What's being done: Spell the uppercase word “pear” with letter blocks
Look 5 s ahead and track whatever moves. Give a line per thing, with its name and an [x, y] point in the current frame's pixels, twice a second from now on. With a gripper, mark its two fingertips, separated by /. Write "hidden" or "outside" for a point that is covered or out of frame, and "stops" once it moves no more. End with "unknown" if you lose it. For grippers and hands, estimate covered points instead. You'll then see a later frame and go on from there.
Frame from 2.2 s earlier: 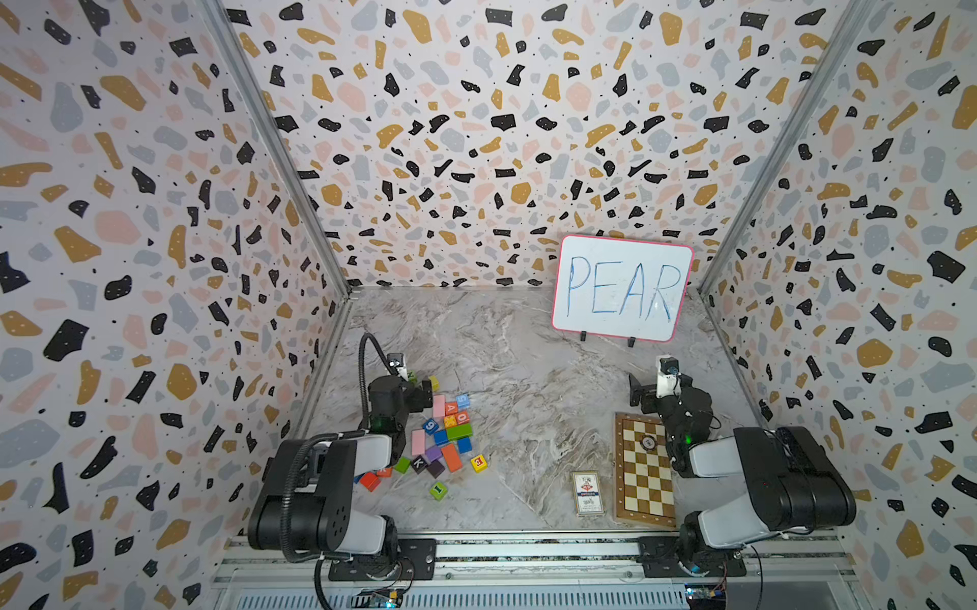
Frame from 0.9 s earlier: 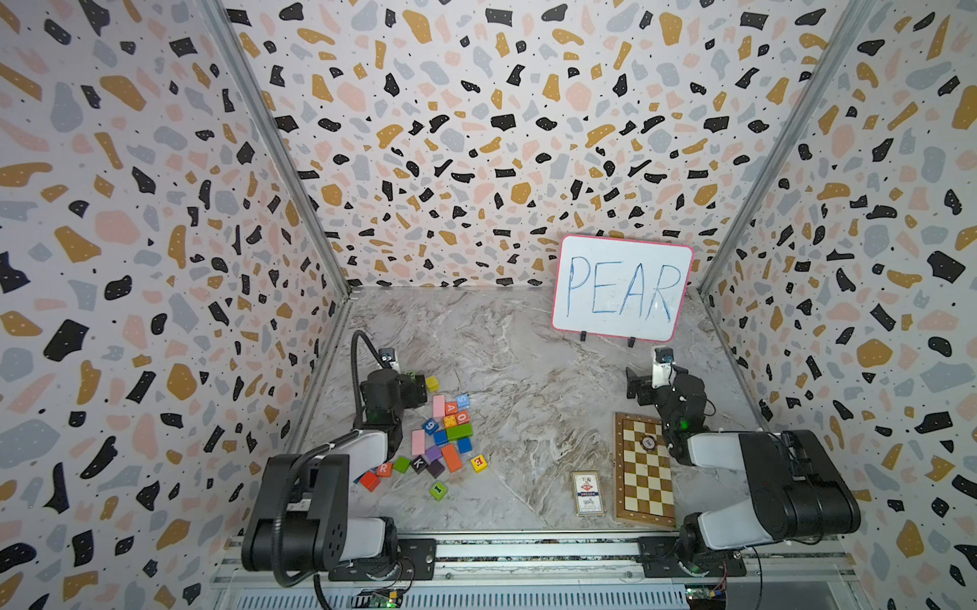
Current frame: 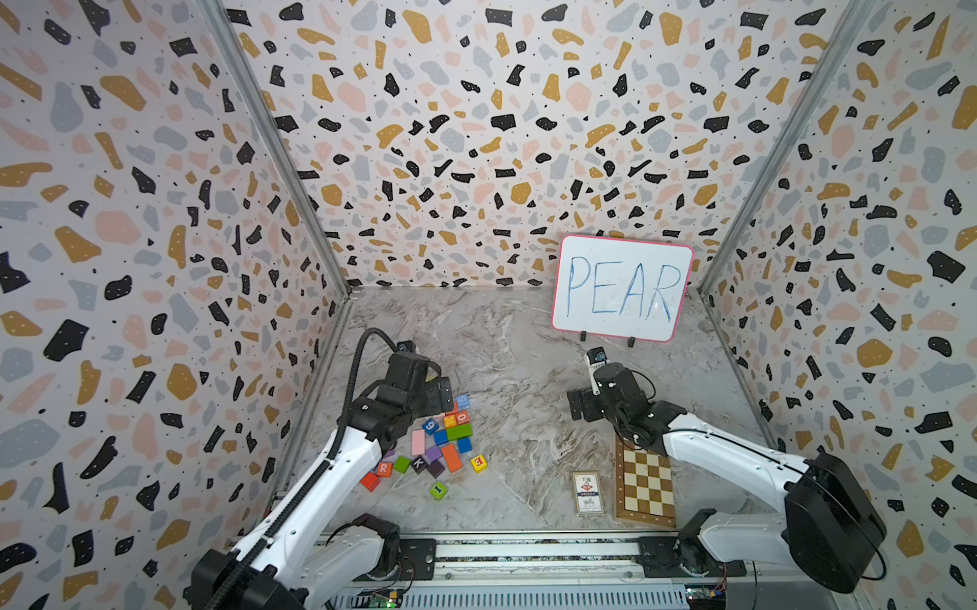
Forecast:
robot's left gripper: [404, 395]/[445, 388] [411, 419]/[450, 411] [419, 430]/[453, 423] [412, 429]/[443, 421] [406, 416]/[436, 406] [404, 419]/[432, 410] [401, 410]/[422, 401] [403, 402]/[422, 395] stops
robot's right gripper: [568, 395]/[604, 385] [543, 427]/[575, 407] [521, 433]/[549, 410] [511, 432]/[538, 407] [508, 430]/[534, 405] [503, 423]/[529, 399] [491, 424]/[516, 397] [459, 426]/[478, 394] stops

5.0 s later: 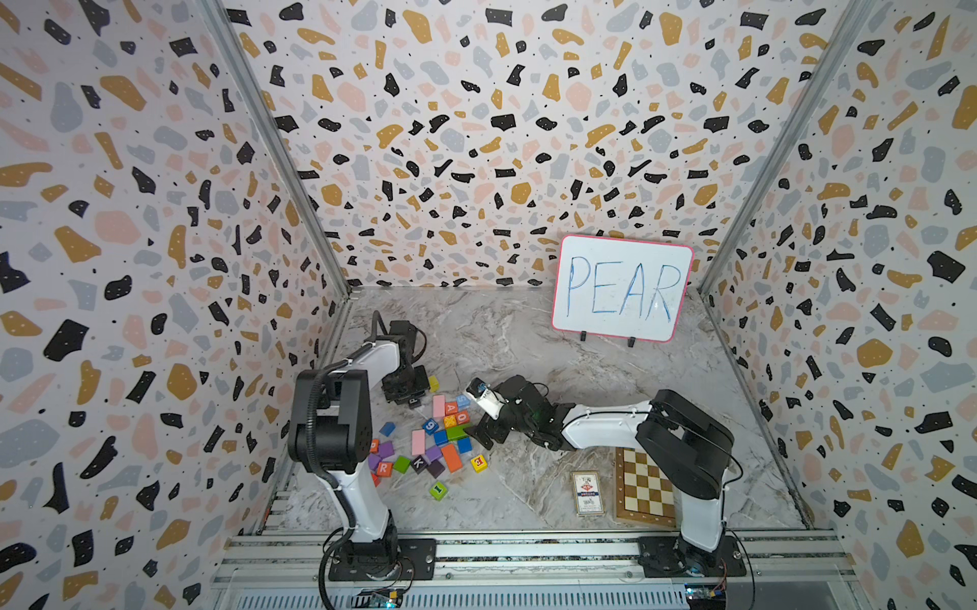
black letter P block: [415, 400] [415, 390] hidden hidden hidden hidden [505, 410] hidden hidden hidden hidden
robot's left gripper: [410, 401]/[419, 397] [426, 384]/[436, 382] [481, 400]/[491, 401] [509, 403]/[518, 405] [510, 405]/[520, 408] [499, 410]/[513, 414] [489, 409]/[506, 411] [457, 408]/[484, 404] stops
robot's right gripper: [464, 431]/[483, 399] [481, 425]/[504, 393] [532, 420]/[560, 399] [540, 423]/[569, 404] [540, 422]/[569, 403] [540, 423]/[568, 404] [521, 429]/[547, 405] [502, 423]/[520, 401] [494, 415]/[507, 400] [497, 411]/[505, 403] [523, 385]/[533, 381]

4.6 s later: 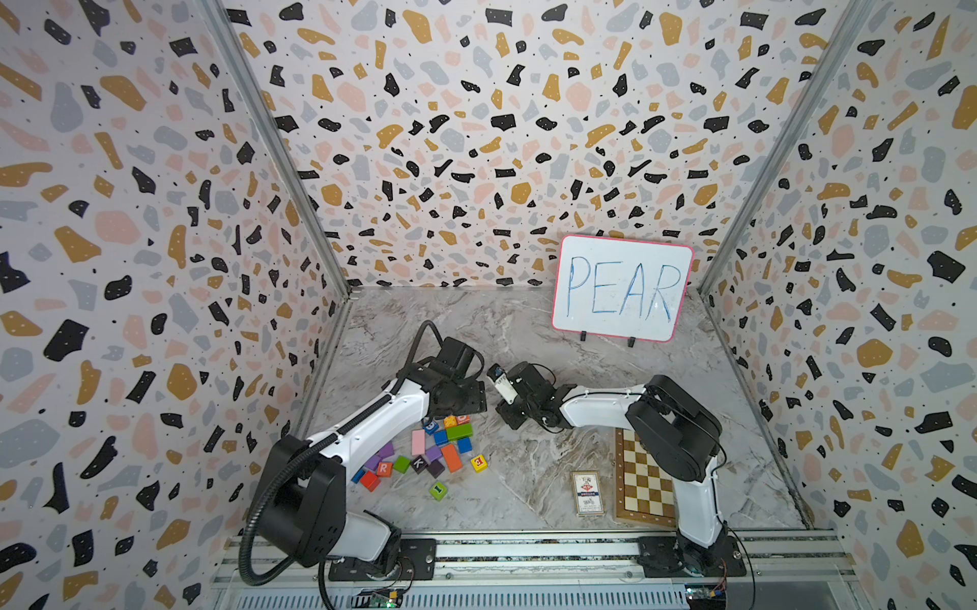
robot's right gripper: [498, 409]/[506, 402] [531, 379]/[541, 376] [541, 367]/[551, 366] [538, 368]/[557, 367] [536, 370]/[554, 369] [534, 370]/[552, 369] [533, 370]/[552, 369] [539, 366]/[557, 365] [538, 377]/[555, 376] stops

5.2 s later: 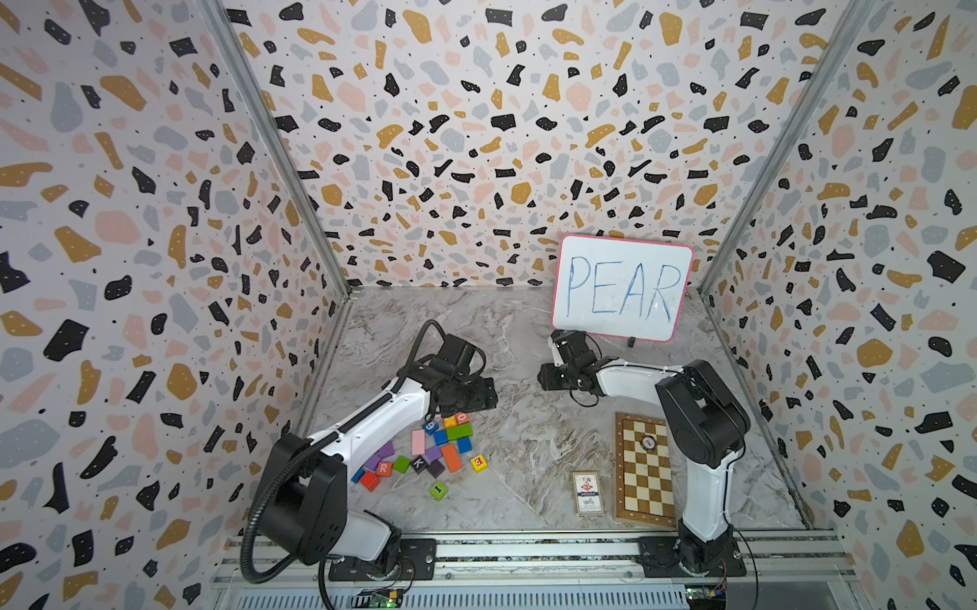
robot's left gripper: [465, 405]/[497, 399] [461, 407]/[492, 401] [450, 418]/[483, 412] [444, 428]/[477, 422] [440, 456]/[471, 447] [436, 479]/[466, 465] [434, 483]/[464, 468] [433, 483]/[464, 468] [437, 476]/[467, 462] [446, 461]/[476, 451] [468, 440]/[491, 436]
robot's right gripper: [537, 379]/[551, 378] [532, 379]/[551, 376] [523, 398]/[543, 390] [516, 406]/[538, 392] [508, 435]/[531, 414] [486, 483]/[505, 452] [476, 480]/[495, 450] [477, 467]/[497, 439] [487, 459]/[508, 433] [496, 445]/[519, 423] [509, 453]/[537, 427]

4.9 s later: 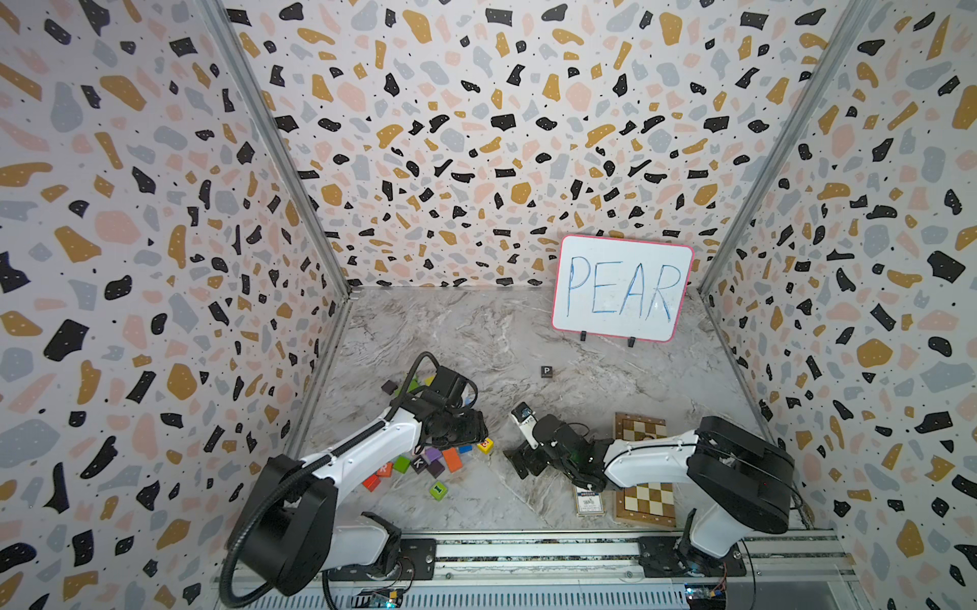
robot's left gripper: [464, 439]/[488, 434] [478, 443]/[496, 441] [484, 445]/[500, 443] [481, 449]/[498, 447] [452, 442]/[473, 435] [438, 446]/[466, 435] stops
robot's right gripper: [505, 452]/[533, 426] [519, 458]/[548, 433] [520, 455]/[549, 432] [518, 448]/[548, 432] [483, 439]/[514, 437] [478, 446]/[507, 445] [483, 441]/[505, 440] [489, 441]/[504, 440] [490, 441]/[504, 440] stops

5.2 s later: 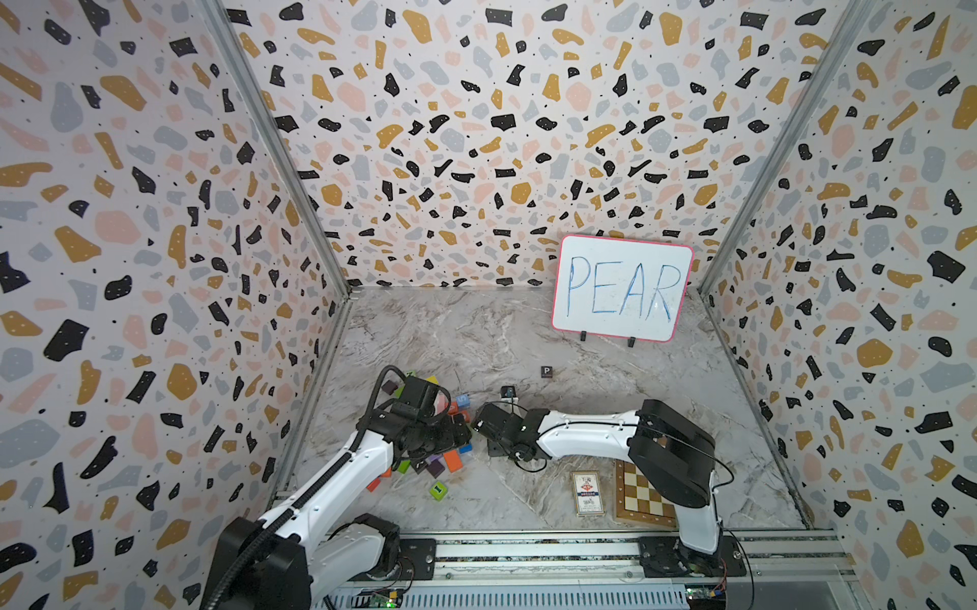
robot's left gripper: [436, 448]/[469, 435] [435, 446]/[471, 433] [439, 441]/[474, 427] [470, 417]/[503, 405] stops
robot's right gripper: [498, 438]/[511, 437] [503, 435]/[515, 435] [521, 418]/[533, 419] [561, 380]/[572, 382] [559, 379]/[570, 380] [559, 373]/[569, 374] stops

